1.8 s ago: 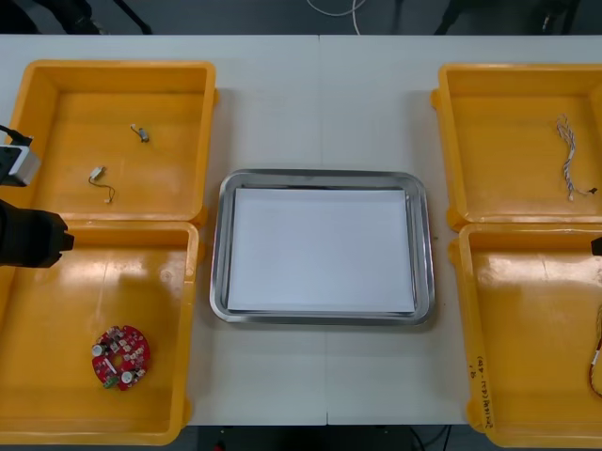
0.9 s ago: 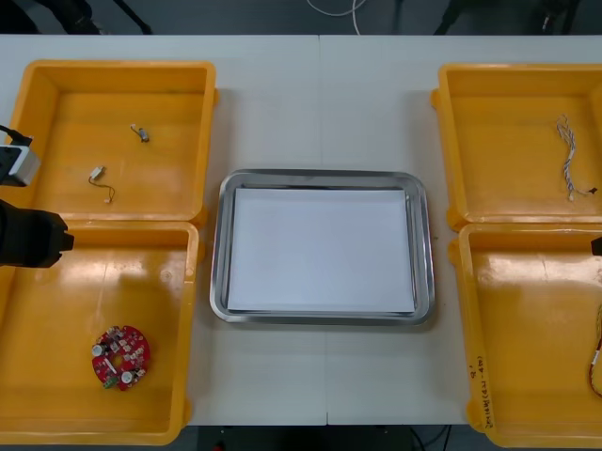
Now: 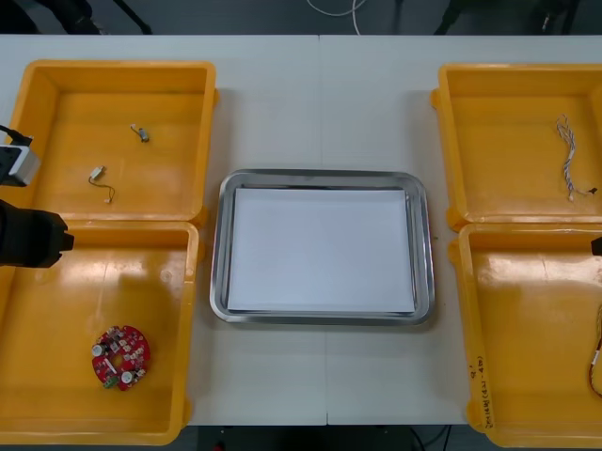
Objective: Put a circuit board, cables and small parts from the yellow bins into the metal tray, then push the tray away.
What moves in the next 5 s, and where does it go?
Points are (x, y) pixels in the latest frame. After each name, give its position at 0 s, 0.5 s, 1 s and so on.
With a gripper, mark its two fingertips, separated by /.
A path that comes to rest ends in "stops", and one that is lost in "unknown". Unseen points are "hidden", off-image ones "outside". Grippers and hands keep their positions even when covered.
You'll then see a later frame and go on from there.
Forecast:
robot's left gripper: (71, 243)/(42, 240) (71, 243)/(42, 240) (71, 243)/(42, 240) (71, 243)/(42, 240) (71, 243)/(42, 240) (71, 243)/(42, 240) (69, 249)/(39, 246) (65, 247)/(36, 241) (98, 254)/(71, 241) (98, 299)/(76, 280) (76, 349)/(55, 326)
robot's right gripper: (594, 250)/outside (594, 250)/outside (594, 250)/outside (594, 250)/outside (594, 250)/outside (594, 250)/outside (600, 238)/outside outside outside outside outside

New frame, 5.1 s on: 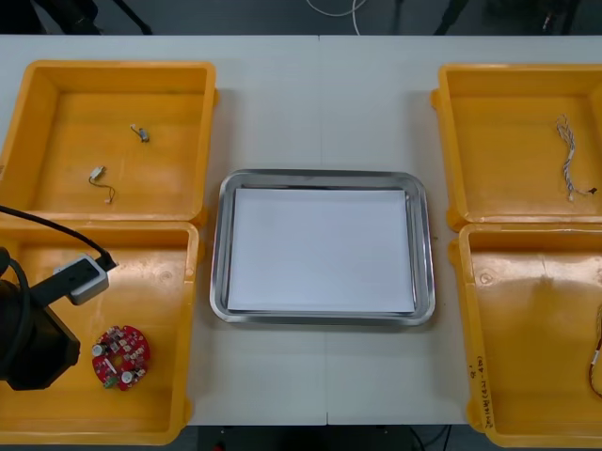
round red circuit board: (120, 358) (120, 358) (120, 358) (120, 358) (120, 358) (120, 358) (120, 357) (120, 356) (120, 356) (108, 348) (98, 309)
red, yellow and black cable: (598, 357) (598, 357) (598, 357) (598, 357) (598, 357) (598, 357) hidden hidden hidden hidden (600, 188)
robot's left gripper: (74, 355)/(54, 333) (82, 373)/(63, 349) (92, 378)/(76, 353) (101, 377)/(85, 353) (109, 380)/(93, 357) (113, 388)/(98, 365) (115, 391)/(101, 367) (120, 395)/(106, 372) (113, 385)/(111, 381) (103, 381)/(100, 378) (83, 346)/(80, 343)
robot's right gripper: outside (600, 321)/outside (598, 343)/outside (578, 347)/outside (575, 355)/outside (588, 362)/(598, 369) (592, 364)/(593, 364) outside outside outside outside

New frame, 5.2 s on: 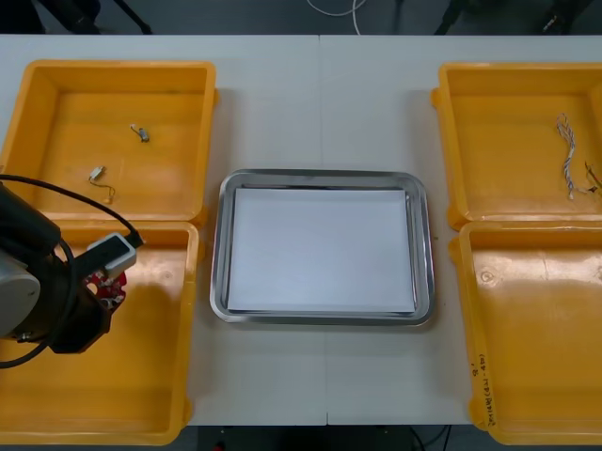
round red circuit board: (97, 287) (131, 226) (171, 234) (212, 242) (245, 248) hidden hidden hidden hidden hidden hidden
red, yellow and black cable: (600, 188) (551, 215) (531, 216) (511, 216) (495, 216) (495, 216) (494, 215) (495, 214) (495, 214) (496, 213) (489, 213)
robot's left gripper: (92, 314)/(89, 311) (130, 255)/(127, 252) (185, 228)/(182, 225) (238, 260)/(234, 257) (243, 278)/(239, 275) (238, 293)/(235, 290) (241, 298)/(238, 295) (256, 293)/(253, 291) (259, 296)/(252, 290) (269, 305)/(246, 287) (262, 285)/(236, 267)
robot's right gripper: outside (552, 231)/(553, 231) (516, 230)/(517, 229) (518, 232)/(519, 231) (506, 235)/(506, 234) stops

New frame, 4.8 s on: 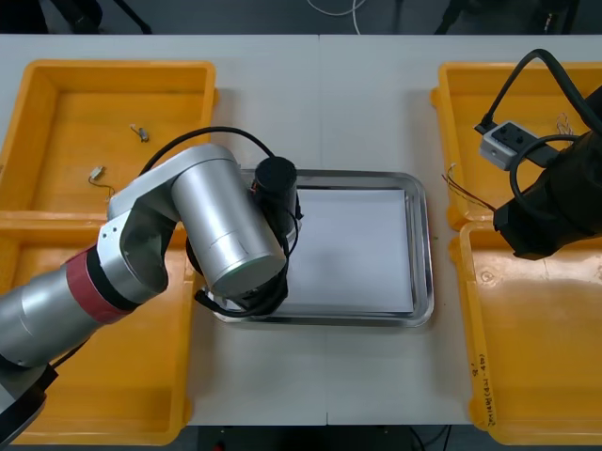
red, yellow and black cable: (496, 213) (480, 213) (418, 232) (373, 253) (363, 261) (359, 269) (355, 277) stops
robot's left gripper: (263, 298)/(238, 279) (264, 256)/(235, 240) (247, 203)/(216, 193) (191, 174)/(158, 168) (121, 162)/(88, 156) (86, 167)/(54, 158) (85, 169)/(53, 161) (89, 152)/(58, 146) (94, 154)/(65, 150) (103, 167)/(75, 165) (114, 163)/(87, 161)
robot's right gripper: (506, 231)/(507, 231) (487, 230)/(487, 230) (428, 243)/(429, 243) (388, 265)/(388, 264) (379, 273)/(379, 272) (373, 275)/(373, 274) (371, 284)/(371, 283) (374, 283)/(375, 279) (366, 287)/(372, 258) (365, 283)/(372, 255) (379, 273)/(387, 245)

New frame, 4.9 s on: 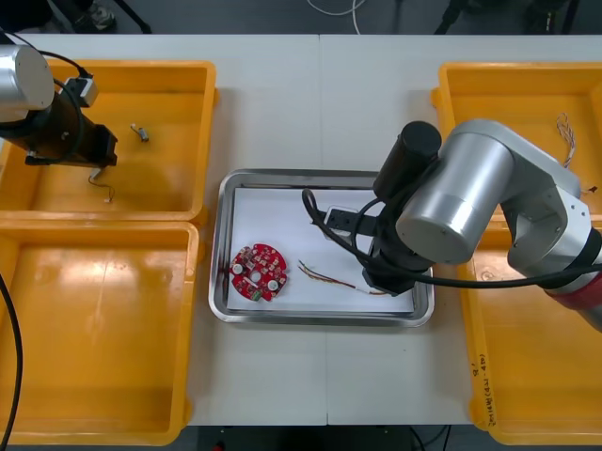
small white part with thin wire: (101, 182) (103, 180) (105, 178) (105, 175) (99, 171) (103, 158) (156, 161) (224, 195) (252, 216) (262, 219) (268, 223)
robot's left gripper: (113, 162)/(86, 159) (114, 172)/(87, 169) (111, 177)/(87, 175) (102, 176)/(96, 175) (97, 171)/(91, 170) (85, 159)/(78, 157) (150, 147)/(144, 143) (222, 187)/(215, 184) (258, 204)/(251, 202) (261, 212)/(255, 210) (262, 217)/(255, 215)
robot's right gripper: (375, 277)/(383, 249) (406, 234)/(418, 206) (421, 187)/(445, 166) (478, 152)/(508, 141) (530, 137)/(565, 133) (548, 133)/(583, 134) (555, 131)/(588, 137) (568, 131)/(600, 135) (574, 135)/outside (568, 143)/(599, 147) (565, 142)/(595, 147)

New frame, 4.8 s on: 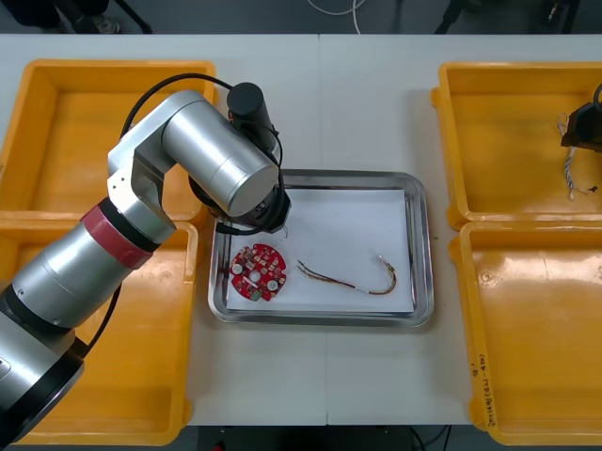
twisted white cable: (570, 158) (570, 158) (570, 158) (570, 158) (570, 158) (570, 158) (569, 158) (569, 158) (569, 155) (575, 140) (581, 125)
robot's left gripper: (261, 215)/(255, 214) (261, 218)/(254, 217) (272, 221)/(245, 214) (262, 218)/(233, 211) (231, 181)/(200, 178) (183, 157)/(151, 155) (151, 140)/(120, 140) (150, 135)/(122, 137) (155, 134)/(127, 137) stops
robot's right gripper: (565, 143)/(594, 148) (561, 148)/(590, 154) (559, 147)/(588, 152) (560, 149)/(589, 154) (557, 149)/(585, 154) (554, 148)/(582, 154) (553, 152)/(579, 159) (564, 155)/(569, 156) (565, 154)/(566, 154) (578, 152)/(579, 152) (585, 134)/(586, 134)

